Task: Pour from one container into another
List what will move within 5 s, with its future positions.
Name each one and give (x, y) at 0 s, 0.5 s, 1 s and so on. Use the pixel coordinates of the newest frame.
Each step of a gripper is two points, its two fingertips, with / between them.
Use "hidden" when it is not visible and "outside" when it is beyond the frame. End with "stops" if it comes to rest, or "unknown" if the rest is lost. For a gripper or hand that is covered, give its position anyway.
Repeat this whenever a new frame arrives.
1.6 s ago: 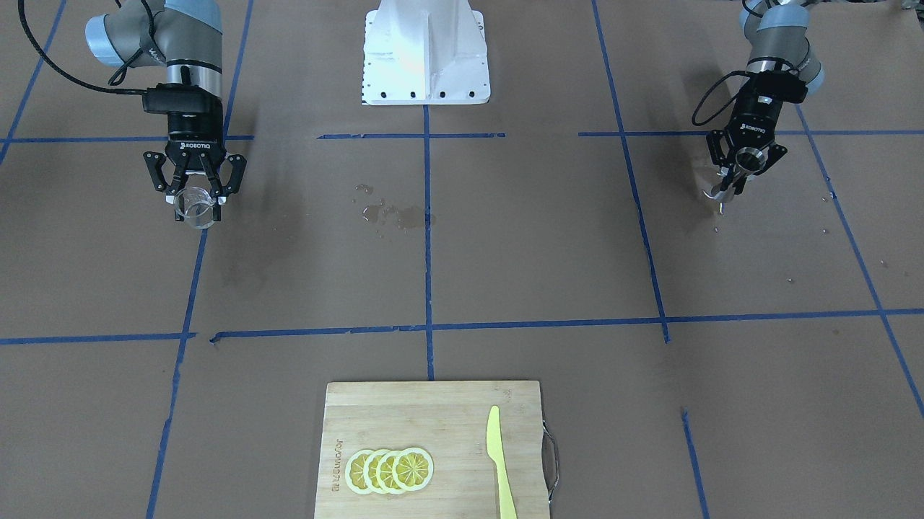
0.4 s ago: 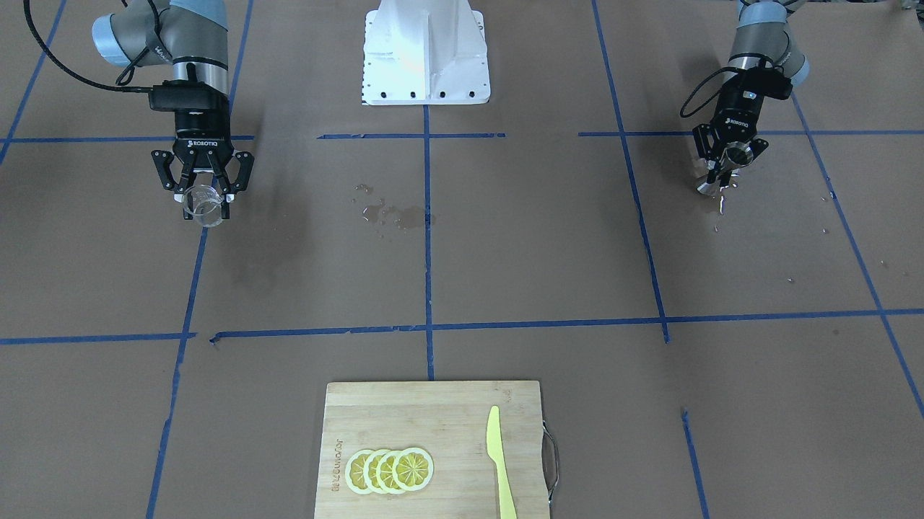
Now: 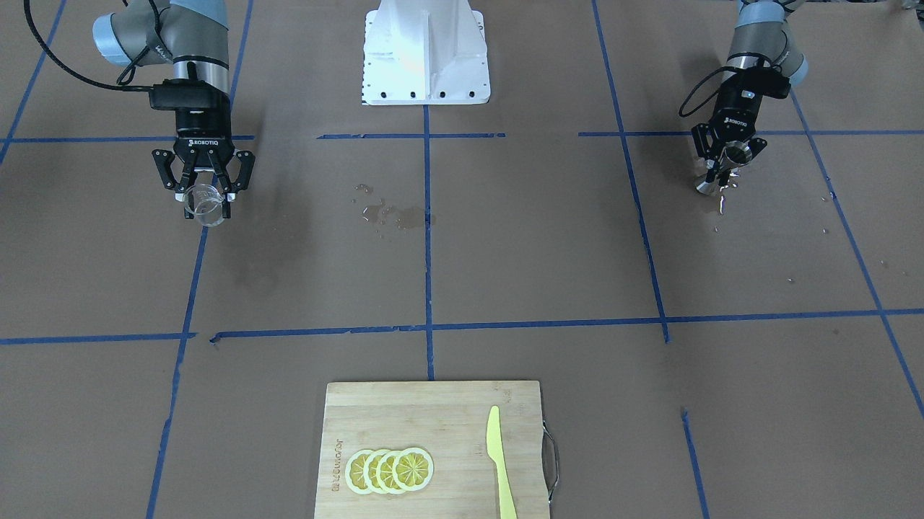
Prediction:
robot's left gripper: (720, 185)/(710, 183) (718, 185)/(708, 182) (725, 185)/(702, 179) (738, 183)/(693, 171) (732, 177)/(688, 165) (732, 166)/(689, 153) (770, 163)/(726, 150) (810, 166)/(769, 151) (848, 178)/(806, 166) (875, 246)/(823, 239) outside/(908, 283)
robot's right gripper: (226, 221)/(193, 221) (227, 220)/(194, 221) (227, 219)/(194, 220) (227, 219)/(194, 220) (227, 219)/(195, 220) (229, 219)/(197, 220) (229, 219)/(197, 220) (228, 221)/(196, 221) (228, 222)/(196, 223) (234, 218)/(204, 218) (241, 216)/(211, 217)

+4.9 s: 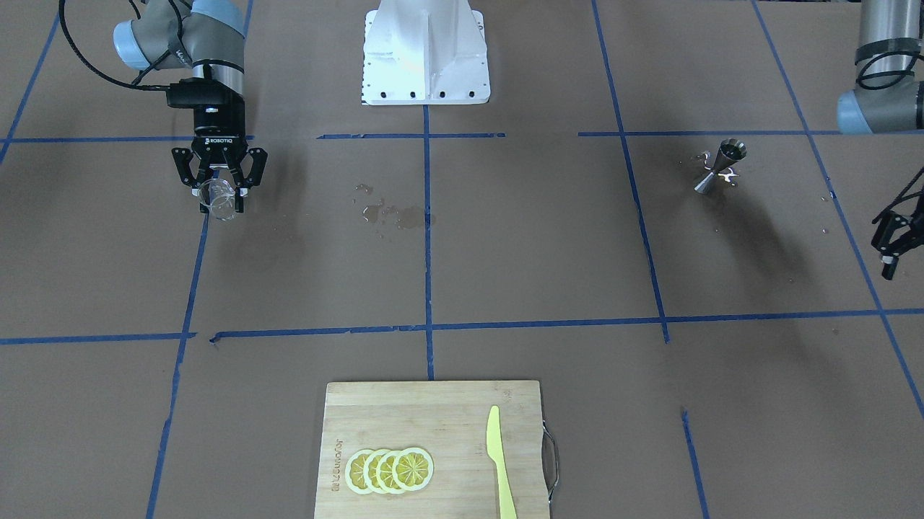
robot's left gripper: outside/(891, 279) outside outside outside outside outside outside outside outside stops
robot's right gripper: (240, 215)/(209, 216) (249, 221)/(221, 222) (246, 224)/(218, 225) (238, 231)/(210, 232) (237, 231)/(210, 232) (250, 222)/(200, 225) (252, 217)/(203, 222) (249, 208)/(200, 214) (232, 186)/(183, 195) (197, 180)/(144, 189) (146, 221)/(84, 226)

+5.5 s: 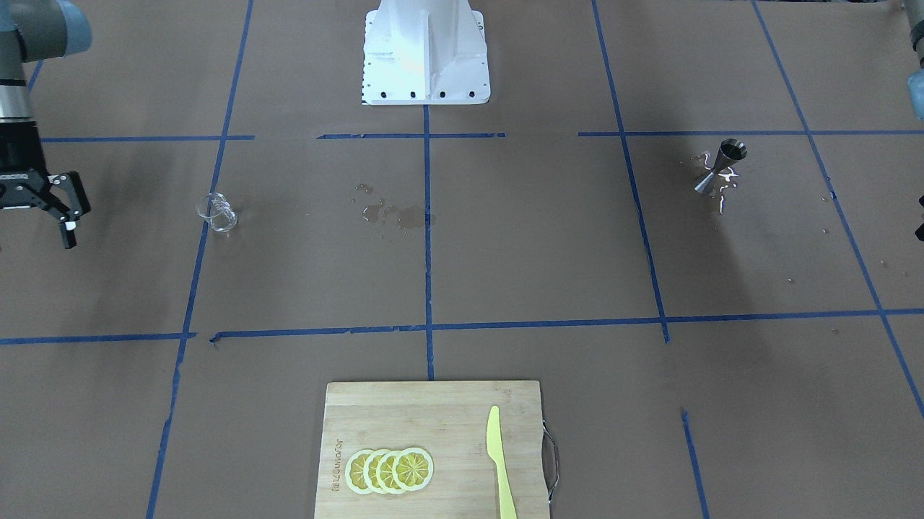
robot's left gripper: outside/(921, 238) outside outside outside outside outside outside outside outside outside outside
robot's right gripper: (62, 252)/outside outside outside outside outside outside outside outside outside outside outside

